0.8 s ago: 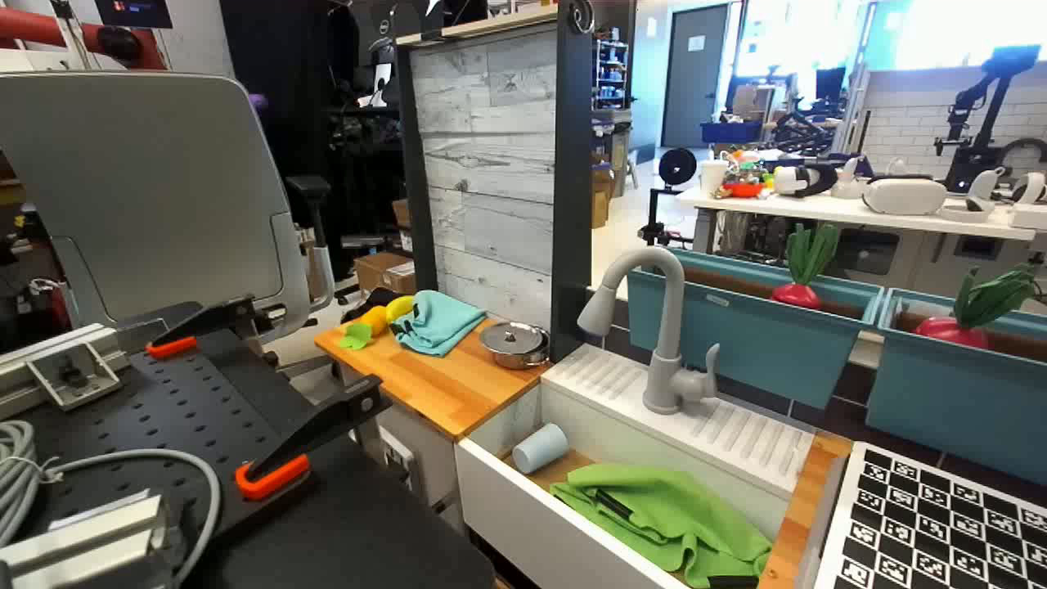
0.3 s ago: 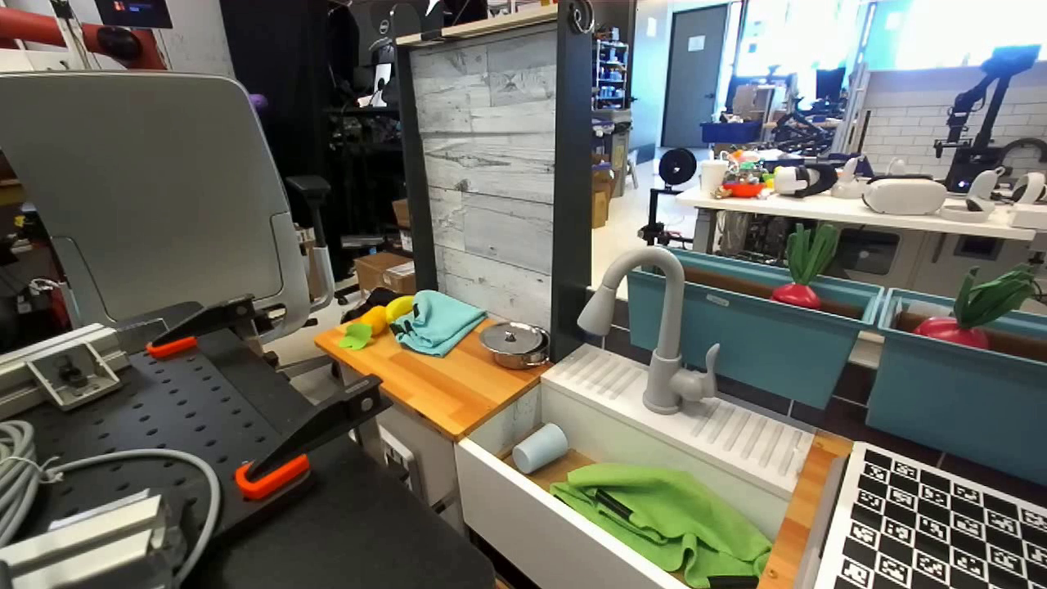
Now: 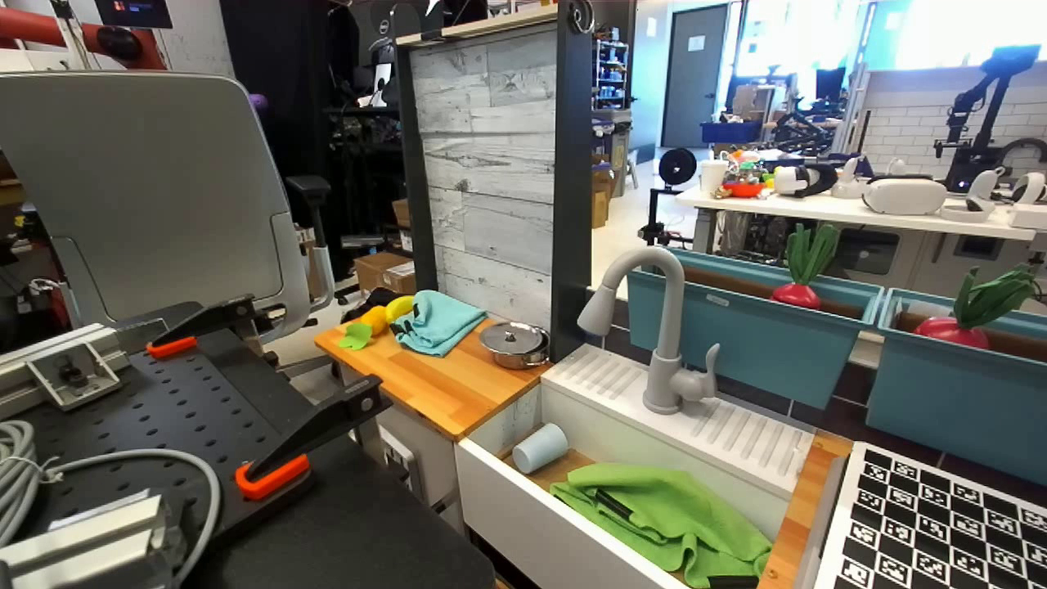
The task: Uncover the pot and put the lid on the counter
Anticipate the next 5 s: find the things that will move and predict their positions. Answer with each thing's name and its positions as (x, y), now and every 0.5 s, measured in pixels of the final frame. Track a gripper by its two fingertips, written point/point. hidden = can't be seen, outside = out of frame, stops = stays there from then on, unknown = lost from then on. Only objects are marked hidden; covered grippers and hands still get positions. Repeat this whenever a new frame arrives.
round steel pot lid: (512, 337) (512, 337) (512, 337) (512, 337) (512, 337) (512, 337) (512, 337) (514, 339) (518, 340) (503, 344) (466, 350)
gripper: outside outside (415, 85)/(391, 93) (467, 255)/(454, 224) (481, 317)/(477, 280) (501, 342)/(501, 305) (502, 349)/(503, 313) (512, 348)/(512, 330) (518, 340)/(517, 334) (503, 346)/(501, 339) (465, 350)/(462, 344)

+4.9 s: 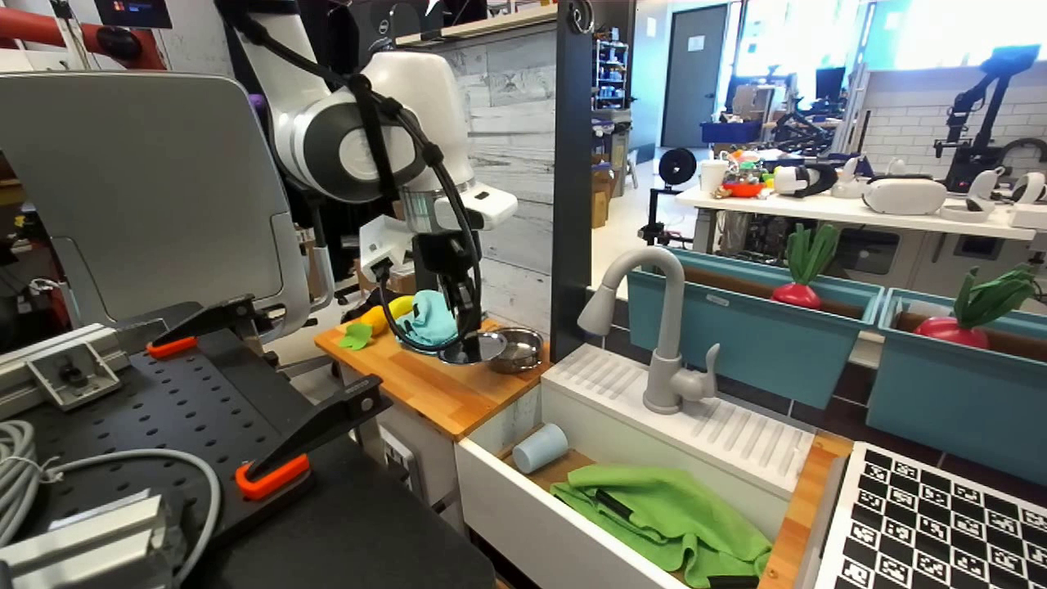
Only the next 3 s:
round steel pot lid: (471, 349) (436, 361) (434, 360) (440, 371) (445, 381) stops
gripper: (471, 348)/(468, 341) (435, 360)/(430, 354) (436, 358)/(430, 353) (439, 374)/(433, 369) (448, 378)/(438, 372) (460, 385)/(431, 368) (461, 360)/(425, 345)

